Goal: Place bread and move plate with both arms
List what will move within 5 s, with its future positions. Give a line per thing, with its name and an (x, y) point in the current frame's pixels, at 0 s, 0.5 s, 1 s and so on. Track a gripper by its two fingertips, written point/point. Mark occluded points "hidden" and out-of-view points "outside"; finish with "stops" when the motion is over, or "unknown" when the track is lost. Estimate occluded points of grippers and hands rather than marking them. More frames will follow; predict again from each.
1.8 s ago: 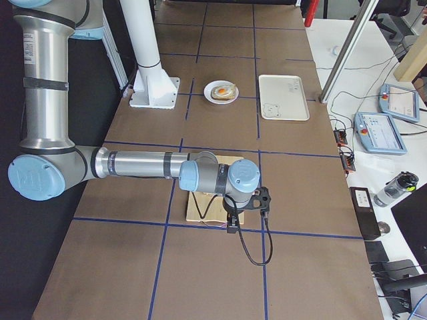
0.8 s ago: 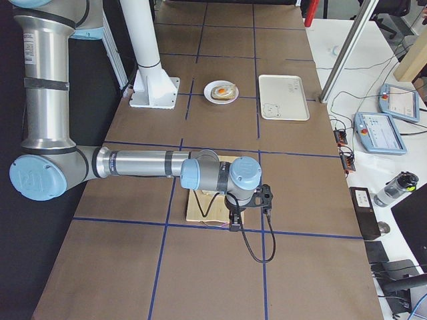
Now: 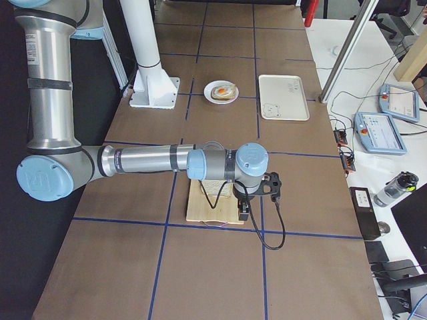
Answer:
bread slice: (216, 188) (216, 188) (216, 188) (216, 188) (216, 188) (216, 188) (216, 188) (216, 188) (216, 188) (218, 186) (224, 173)
robot's right gripper: (240, 190)/(240, 213) (234, 182)/(232, 204) (225, 177)/(222, 197) (220, 179)/(218, 198) (218, 182)/(217, 201) (218, 186)/(217, 203) (217, 187)/(215, 201) (217, 190)/(216, 201) (217, 195)/(216, 198) (217, 194)/(217, 195) (221, 184)/(221, 185)

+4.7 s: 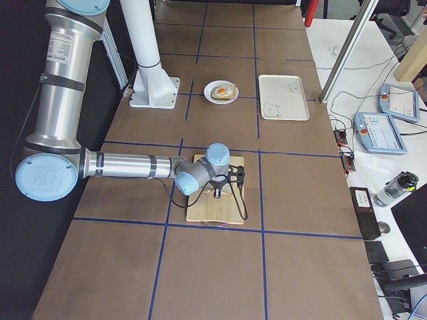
bread slice: (218, 185) (229, 164) (240, 142) (242, 101) (232, 89) (224, 84) (223, 89) (223, 89) hidden hidden hidden
robot's left gripper: outside/(233, 2) outside/(233, 2) outside/(233, 3) outside/(233, 3) outside/(233, 3) outside/(233, 3) outside/(233, 3) outside/(233, 3) outside/(234, 3) (241, 0)/(239, 4) (244, 13)/(244, 15)
robot's right gripper: (218, 191)/(218, 192) (225, 177)/(225, 178) (240, 143)/(240, 144) (242, 95)/(242, 96) (225, 79)/(225, 80) (219, 86)/(219, 87) (219, 91)/(219, 91) (221, 87)/(221, 90) (228, 80)/(227, 93) (241, 79)/(238, 95) (253, 97)/(252, 112)

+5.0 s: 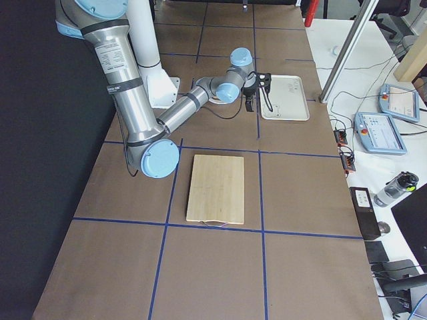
bread slice: hidden hidden (223, 89) (223, 89) (223, 89) (223, 89) (223, 89) (223, 89) (223, 89) (222, 90) (232, 86)
white plate with egg toast: (221, 92) (221, 92) (221, 92) (221, 92) (221, 92) (221, 92) (221, 92) (221, 92) (221, 92) (221, 93) (231, 89)
robot's left gripper: (244, 13)/(244, 15) (246, 30)/(248, 30) (238, 48)/(243, 45) (225, 62)/(229, 60) (221, 73)/(223, 72) (219, 80)/(222, 79) (218, 84)/(220, 83) (217, 87)/(219, 86) (216, 88)/(217, 88) (216, 86)/(216, 86) (223, 80)/(223, 80)
robot's right gripper: (253, 97)/(252, 112) (255, 119)/(258, 132) (251, 133)/(257, 148) (244, 144)/(249, 162) (245, 150)/(250, 168) (242, 157)/(246, 175) (241, 159)/(245, 178) (240, 160)/(243, 179) (240, 161)/(243, 180) stops

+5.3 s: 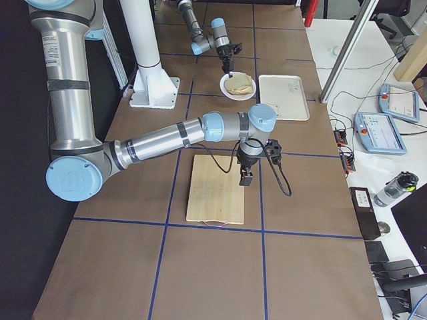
bread slice: (239, 83) (266, 85) (285, 87) stops
white plate with egg toast: (238, 86) (265, 88) (283, 89) stops
robot's left gripper: (238, 81)/(239, 81) (266, 85)/(267, 84) (271, 87)/(272, 86) (269, 83)/(273, 82) (258, 60)/(268, 60) (248, 30)/(252, 36) (249, 5)/(249, 13) outside/(244, 1) outside/(234, 2) stops
robot's right gripper: (239, 165)/(241, 185) (233, 176)/(235, 197) (232, 177)/(234, 199) (232, 177)/(234, 199) (232, 177)/(234, 199) (232, 178)/(234, 199) (232, 194)/(234, 217) (227, 204)/(229, 228) stops

